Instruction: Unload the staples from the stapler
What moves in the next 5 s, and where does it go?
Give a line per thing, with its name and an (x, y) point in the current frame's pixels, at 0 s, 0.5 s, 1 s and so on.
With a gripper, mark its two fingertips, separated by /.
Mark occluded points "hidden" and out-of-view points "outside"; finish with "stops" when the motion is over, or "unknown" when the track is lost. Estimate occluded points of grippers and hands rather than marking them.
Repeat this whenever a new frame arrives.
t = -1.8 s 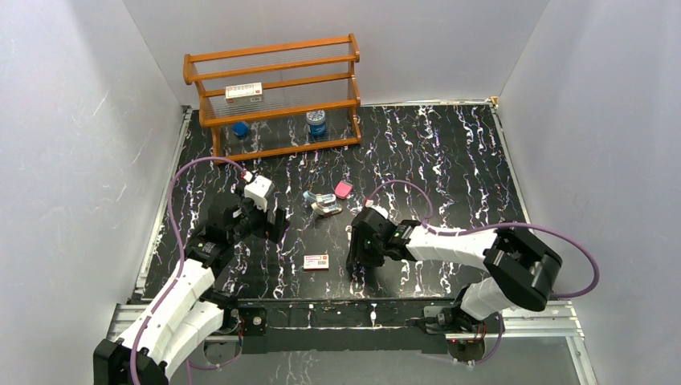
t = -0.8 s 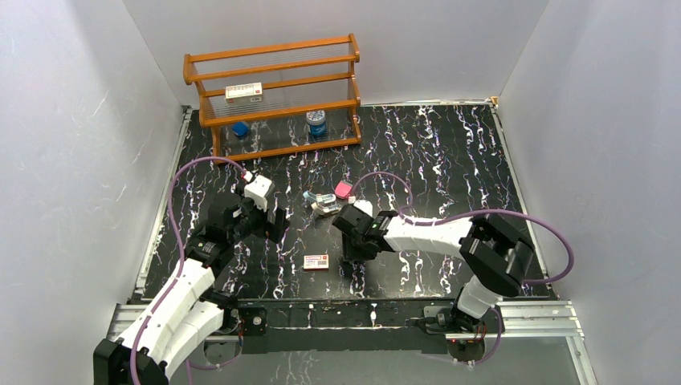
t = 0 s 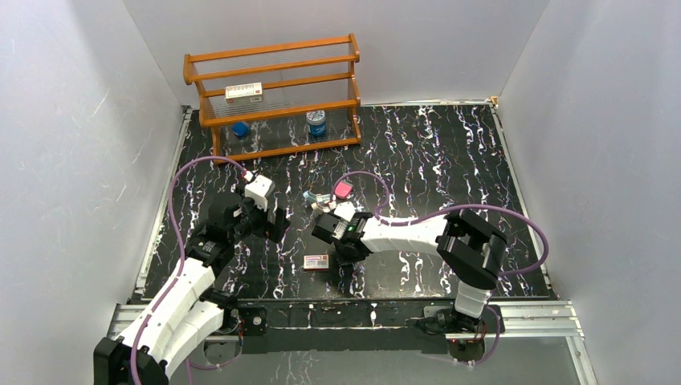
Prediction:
robot's left gripper: (263, 207)/(290, 221) (263, 207)/(290, 221) (263, 208)/(290, 221) (263, 208)/(290, 222) (263, 208)/(290, 222) (263, 208)/(290, 222) (264, 207)/(290, 221) (264, 207)/(290, 221) (264, 207)/(290, 221) (263, 206)/(291, 217) (269, 222)/(294, 216)
robot's right gripper: (349, 259)/(353, 258) (352, 258)/(358, 256) (364, 237)/(370, 237) (359, 246)/(375, 245) (358, 253)/(371, 253) (360, 254)/(366, 253) (366, 247)/(370, 247) (379, 223)/(383, 224) (376, 225)/(381, 225) (373, 221)/(388, 224) (385, 224)/(397, 227)

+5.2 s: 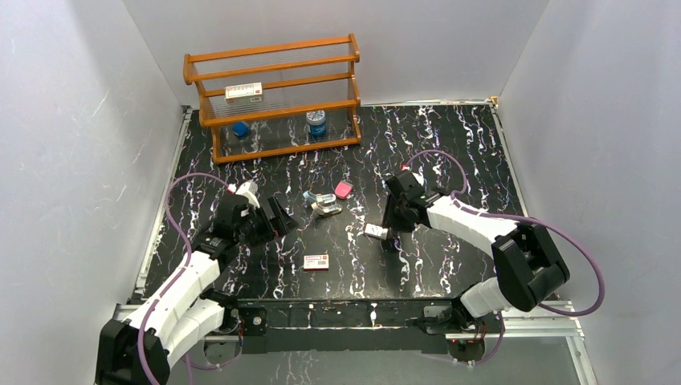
small white staple tray: (376, 231) (376, 231) (376, 232) (376, 235) (364, 249) (352, 258) (344, 259) stops
robot's left gripper: (275, 233)/(297, 223) (282, 249)/(301, 238) (290, 251)/(305, 243) (292, 254)/(306, 247) (293, 256)/(306, 248) (297, 259)/(309, 253) (304, 259)/(315, 253) stops
robot's right gripper: (384, 225)/(394, 228) (385, 231)/(392, 233) (388, 231)/(388, 231) (388, 230)/(388, 230) (376, 249)/(376, 249) (364, 255)/(364, 255) (356, 256)/(356, 256) stops

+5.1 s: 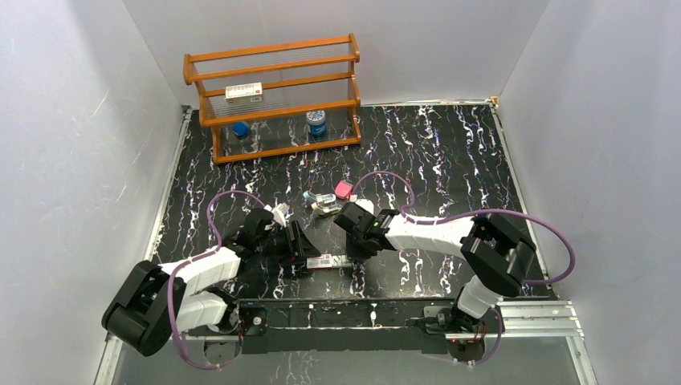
small white staple tray: (338, 261) (336, 261) (336, 261) (336, 261) (336, 261) (336, 261) (333, 261) (328, 262) (327, 262) stops
robot's right gripper: (351, 257)/(351, 257) (344, 257)/(350, 257) (347, 253)/(357, 253) (351, 254)/(365, 255) (354, 257)/(365, 258) (353, 257)/(363, 258) (343, 256)/(351, 256) (339, 256)/(351, 256) (337, 255)/(350, 257) (331, 254)/(346, 258) (333, 259)/(339, 261)

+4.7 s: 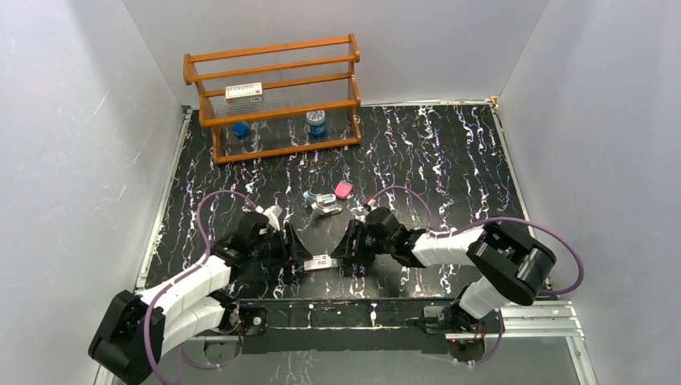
robot's right gripper: (332, 255)/(344, 259) (331, 261)/(336, 263) (331, 261)/(337, 263) (331, 259)/(337, 262) (328, 261)/(333, 263) (326, 261)/(333, 264) (329, 260)/(335, 262) (325, 261)/(329, 262) (327, 258)/(333, 260) (326, 255)/(329, 256) (326, 255)/(330, 256)

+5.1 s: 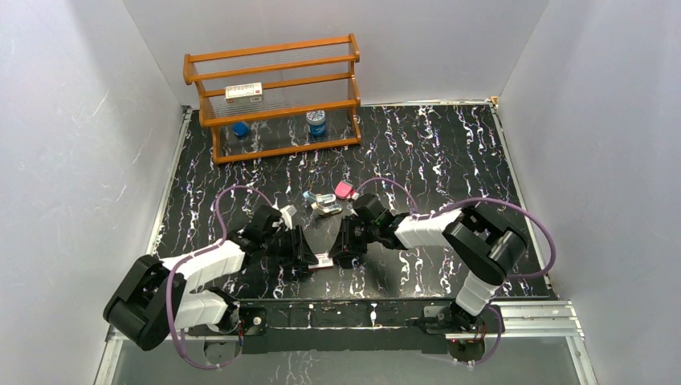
white and red staple box sleeve: (320, 261) (331, 259) (331, 259) (333, 258) stops
robot's left gripper: (310, 264)/(318, 261) (320, 259)/(328, 256) (319, 260)/(328, 257) (321, 263)/(330, 261) (321, 259)/(332, 256) (291, 228)/(313, 227) (252, 200)/(286, 201) (249, 182)/(285, 187) (261, 187)/(296, 195) (236, 189)/(268, 183) (204, 198)/(233, 180)
robot's right gripper: (329, 254)/(332, 255) (342, 251)/(349, 254) (342, 257)/(346, 259) (342, 257)/(345, 257) (350, 250)/(358, 252) (362, 227)/(387, 227) (361, 218)/(383, 202) (340, 214)/(352, 188) (345, 222)/(359, 198) (362, 216)/(386, 198) (419, 182)/(448, 186)

